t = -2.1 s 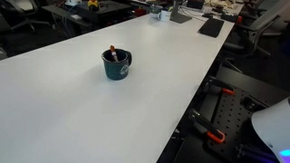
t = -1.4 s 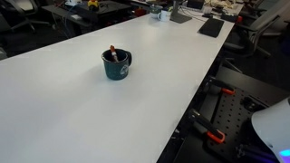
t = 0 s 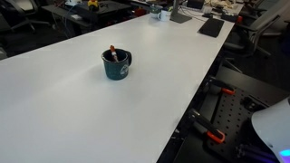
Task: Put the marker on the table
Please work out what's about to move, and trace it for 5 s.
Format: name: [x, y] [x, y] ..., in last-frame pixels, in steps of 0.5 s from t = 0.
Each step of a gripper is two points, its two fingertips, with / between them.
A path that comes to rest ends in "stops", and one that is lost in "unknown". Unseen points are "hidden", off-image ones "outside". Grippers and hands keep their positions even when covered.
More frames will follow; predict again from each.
gripper: outside [129, 14]/[113, 17] [117, 24]/[100, 28] [113, 35]/[97, 40] [116, 42]/[100, 46] [121, 48]/[109, 52] [122, 49]/[112, 53] [121, 49]/[113, 53] [114, 46]/[105, 51] [112, 49]/[107, 51] [116, 54]/[114, 55]

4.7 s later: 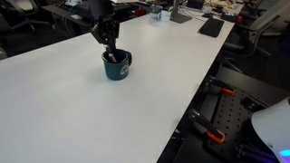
brown and white marker: [114, 59] [114, 59] [114, 58] [115, 57] [115, 55] [116, 53] [119, 35] [133, 21] [147, 29] [149, 44] [149, 54]
gripper: [114, 51]/[111, 53] [117, 55]/[115, 57] [118, 53]/[116, 56] [116, 51]/[114, 55] [116, 52]/[115, 54] [114, 51]/[113, 53] [117, 32]/[115, 33] [137, 16]/[134, 16] [151, 28]/[149, 27] [152, 45]/[150, 44] [152, 53]/[150, 53]

